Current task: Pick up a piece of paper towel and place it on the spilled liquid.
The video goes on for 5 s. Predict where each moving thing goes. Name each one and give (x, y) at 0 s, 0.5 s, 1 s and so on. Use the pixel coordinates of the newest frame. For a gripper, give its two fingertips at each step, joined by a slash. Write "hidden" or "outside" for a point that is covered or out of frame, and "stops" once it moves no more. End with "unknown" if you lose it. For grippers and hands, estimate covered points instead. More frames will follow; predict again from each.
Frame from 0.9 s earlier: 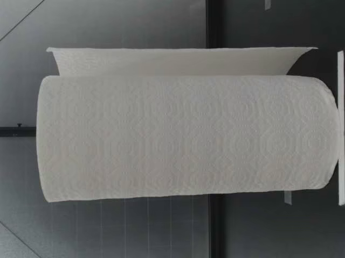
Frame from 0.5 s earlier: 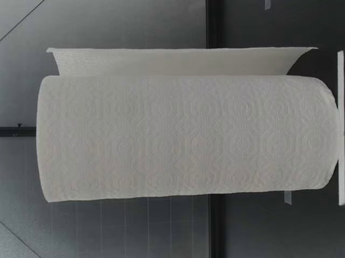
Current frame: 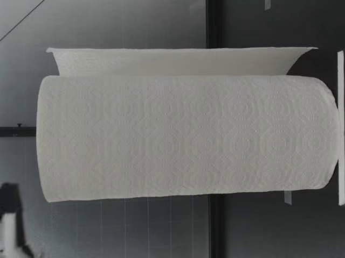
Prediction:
white paper towel sheet: (177, 76) (177, 76) (176, 75) (176, 75) (175, 75) (175, 72) (178, 59) (202, 34) (258, 5) (237, 0) (244, 2)
left gripper: (5, 184)/(15, 184) (42, 175)/(49, 176) (42, 176)/(49, 178) (42, 178)/(49, 180) (43, 180)/(49, 181) (43, 181)/(50, 183) (44, 183)/(51, 185) (46, 185)/(53, 187) (50, 185)/(56, 187) (50, 184)/(56, 186) (47, 182)/(54, 183)
right gripper: outside outside outside outside (121, 76)/(128, 74) (119, 76)/(124, 74) (131, 54)/(137, 52) (154, 23)/(160, 20) outside outside outside

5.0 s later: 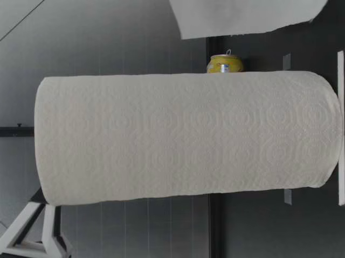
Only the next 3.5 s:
white paper towel sheet: (244, 2) (241, 7) (238, 17) (246, 17) (254, 16) stops
left gripper: (47, 182)/(54, 183) (45, 179)/(52, 180) (40, 180)/(47, 181) (26, 188)/(36, 189) (14, 195)/(24, 196) outside outside outside
right gripper: outside (203, 6)/(206, 4) (215, 23)/(219, 20) (214, 32)/(225, 22) outside outside outside outside

